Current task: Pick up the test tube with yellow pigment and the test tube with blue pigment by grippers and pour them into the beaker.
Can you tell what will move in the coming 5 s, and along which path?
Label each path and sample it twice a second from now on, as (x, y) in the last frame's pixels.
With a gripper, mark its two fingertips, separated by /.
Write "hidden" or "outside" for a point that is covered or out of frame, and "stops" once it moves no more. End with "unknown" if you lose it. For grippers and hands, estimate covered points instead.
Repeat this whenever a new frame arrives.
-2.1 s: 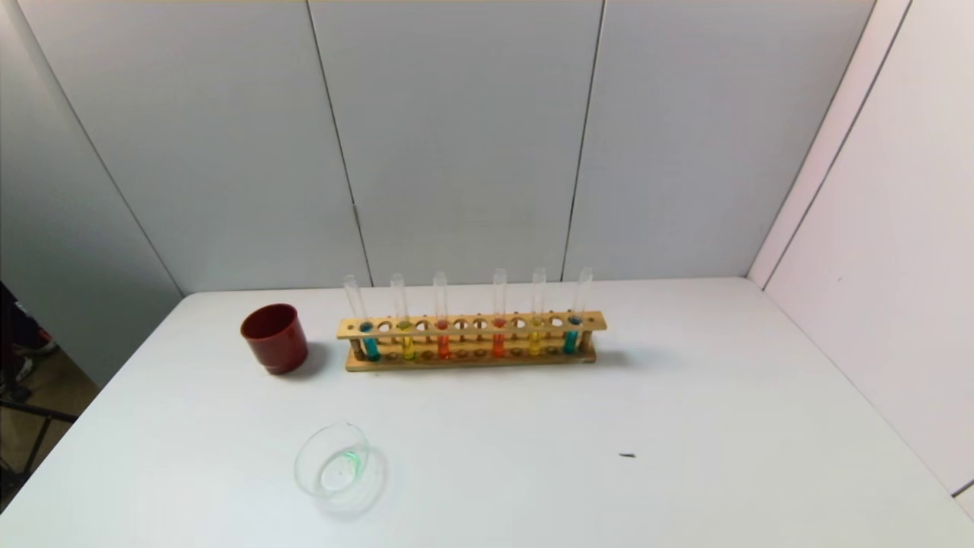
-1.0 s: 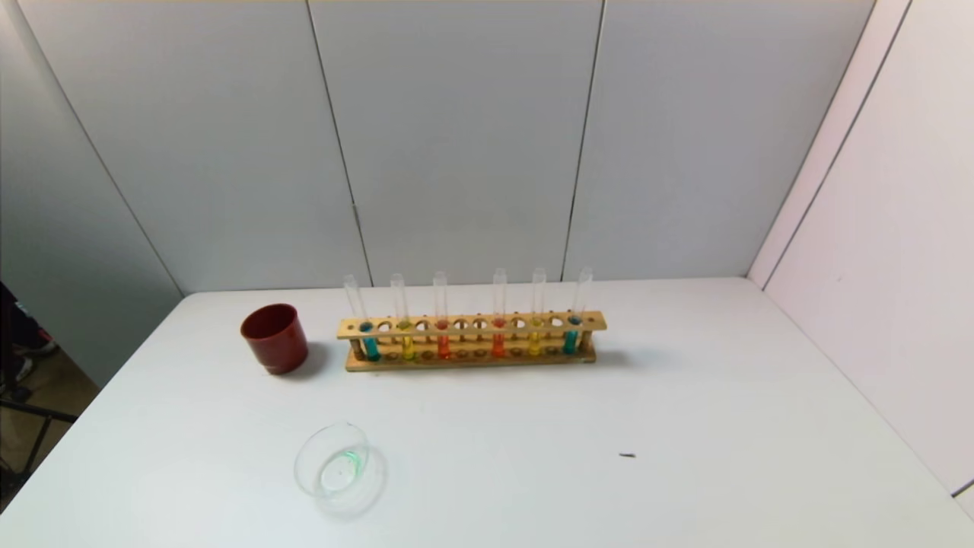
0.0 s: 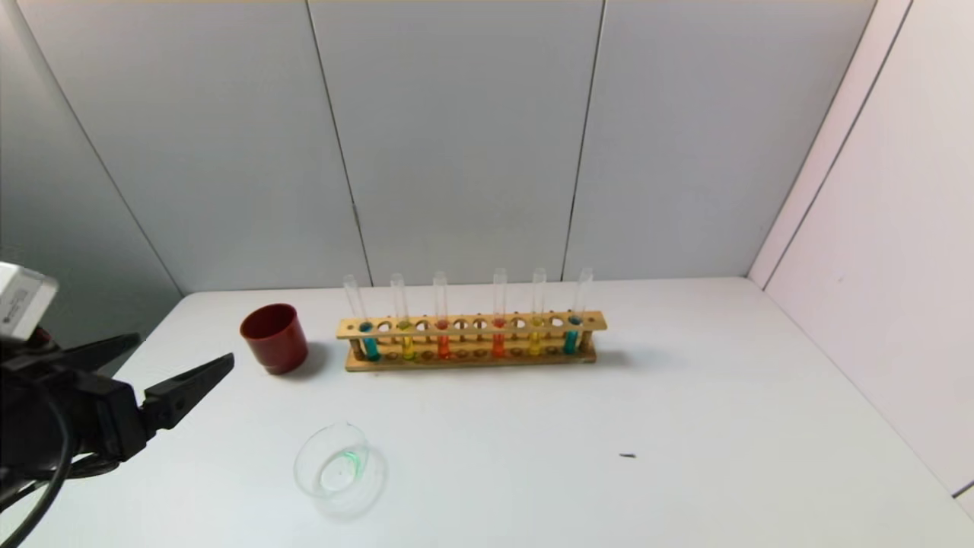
robot's left gripper: (139, 334)/(226, 349) (215, 312)/(289, 324) (271, 312)/(341, 322) (298, 299)/(364, 306) (316, 297)/(379, 303) (321, 295)/(383, 300) (331, 290)/(379, 293) (355, 289)/(365, 290) (356, 291)/(365, 291) (360, 301)/(370, 302) (361, 300)/(371, 301)

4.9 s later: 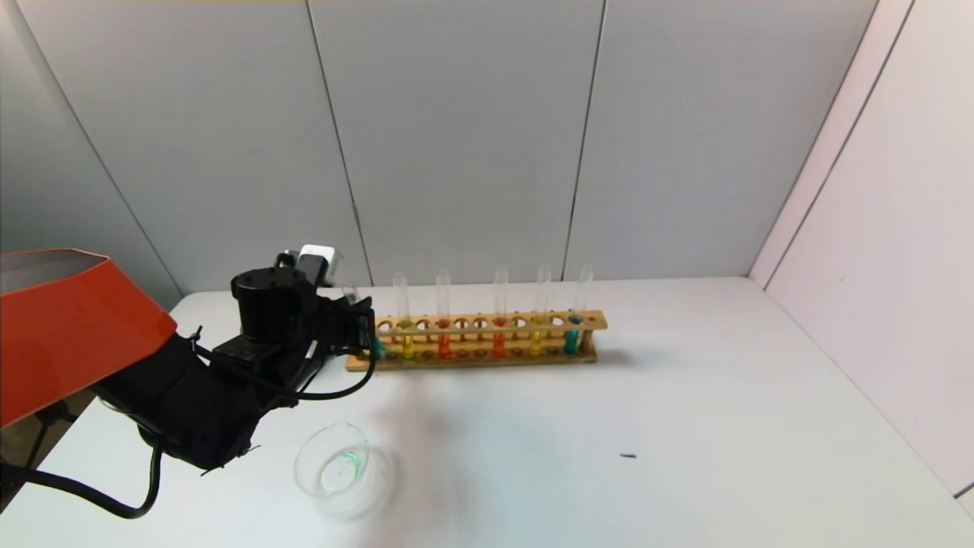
test tube with blue pigment: (364, 321) (362, 317) (360, 298) (358, 274) (339, 261) (267, 286) (189, 353) (147, 411) (168, 453) (197, 486) (228, 501)
robot's left gripper: (361, 300)/(370, 301) (361, 296)/(370, 298) (358, 269)/(368, 270) (357, 237)/(367, 238) (340, 221)/(352, 222) (262, 228)/(277, 229) (175, 304)/(192, 310) (160, 359)/(176, 368) (199, 407)/(211, 417) (236, 450)/(245, 461) (266, 459)/(272, 471)

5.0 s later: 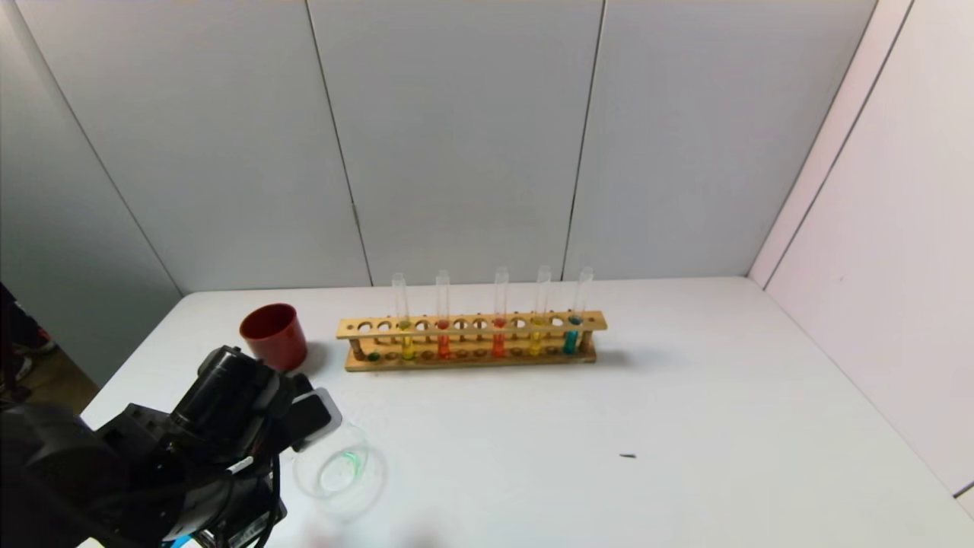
test tube with blue pigment: (228, 501) (233, 502) (225, 507) (222, 500) (222, 494) (219, 487) (220, 477) (224, 465) (226, 463) stops

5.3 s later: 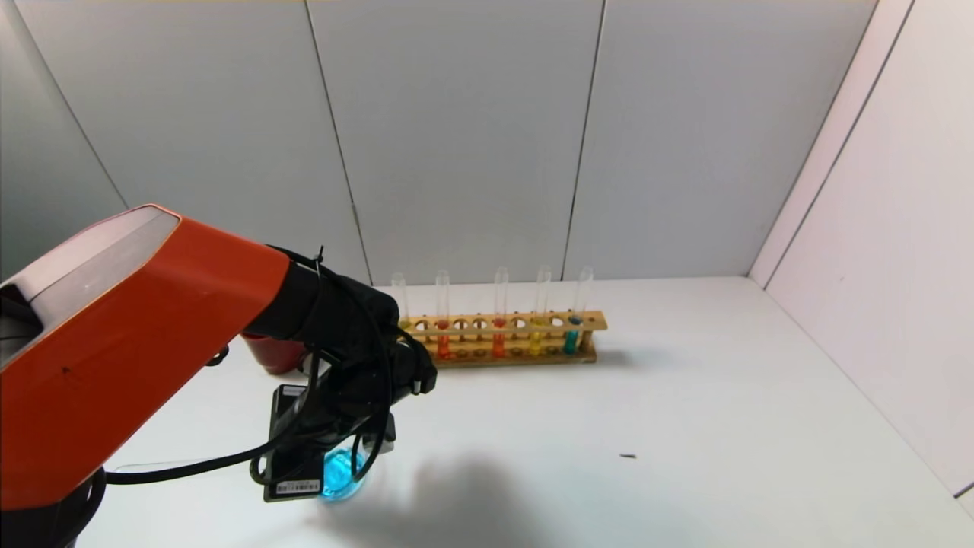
test tube with blue pigment: (231, 460) (213, 458) (236, 393) (262, 324) (266, 296) (269, 270) (267, 285) (266, 302) (270, 310) (276, 312) (280, 314)
robot's left gripper: (277, 449)/(276, 463) (269, 426)/(273, 438) (278, 347)/(289, 355) (281, 263)/(293, 267) (276, 215)/(288, 216) (270, 225)/(281, 226) (267, 244)/(277, 245) (263, 259)/(273, 259) (246, 266)/(289, 269) (222, 254)/(294, 259) (226, 259)/(308, 261)

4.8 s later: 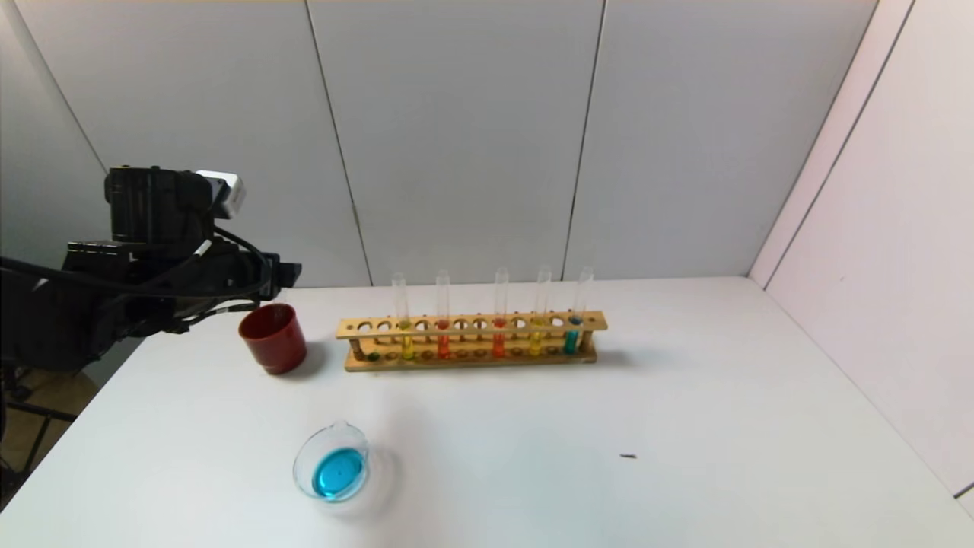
test tube with yellow pigment: (403, 317) (403, 317) (403, 317) (403, 317) (403, 317) (403, 317) (403, 317) (403, 317) (403, 313) (402, 301) (400, 284)
robot's left gripper: (216, 255)/(294, 260) (254, 273)/(342, 275) (298, 292)/(385, 295) (339, 295)/(415, 297) (351, 285)/(419, 285) (360, 282)/(425, 282) (370, 283)/(426, 283) (397, 285)/(408, 285) (398, 284)/(409, 284) (398, 272)/(408, 272) (396, 253)/(407, 253)

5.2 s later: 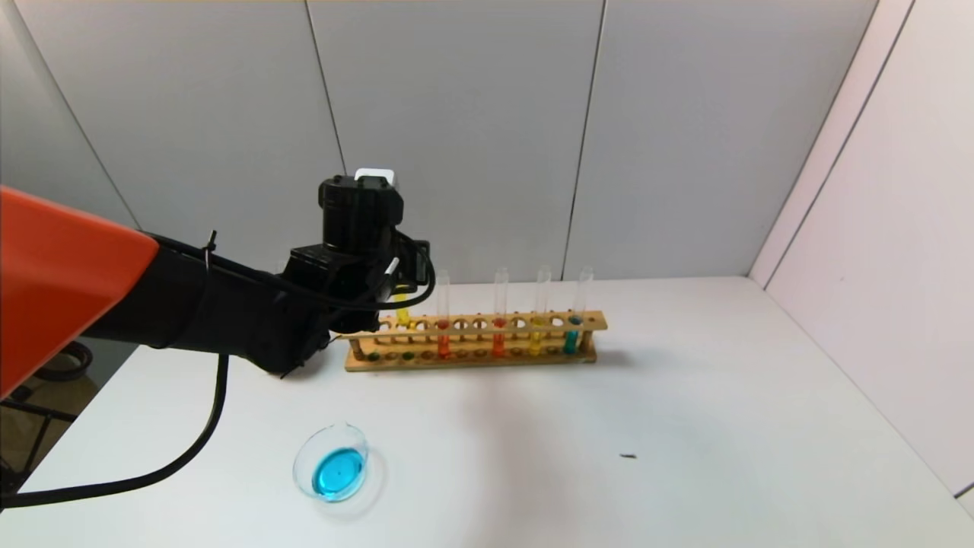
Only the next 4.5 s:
test tube with yellow pigment: (399, 276) (387, 244) (313, 269) (254, 326) (207, 385) (215, 423) (208, 466) (225, 483) (224, 494) (233, 483)
robot's left gripper: (395, 240)/(406, 240) (384, 203)/(396, 204) (319, 213)/(333, 215) (235, 275)/(252, 280) (229, 326)/(244, 333) (253, 369)/(264, 378) (252, 418)/(259, 430) (269, 440)/(274, 452) (267, 461)/(270, 474) (277, 453)/(279, 466)

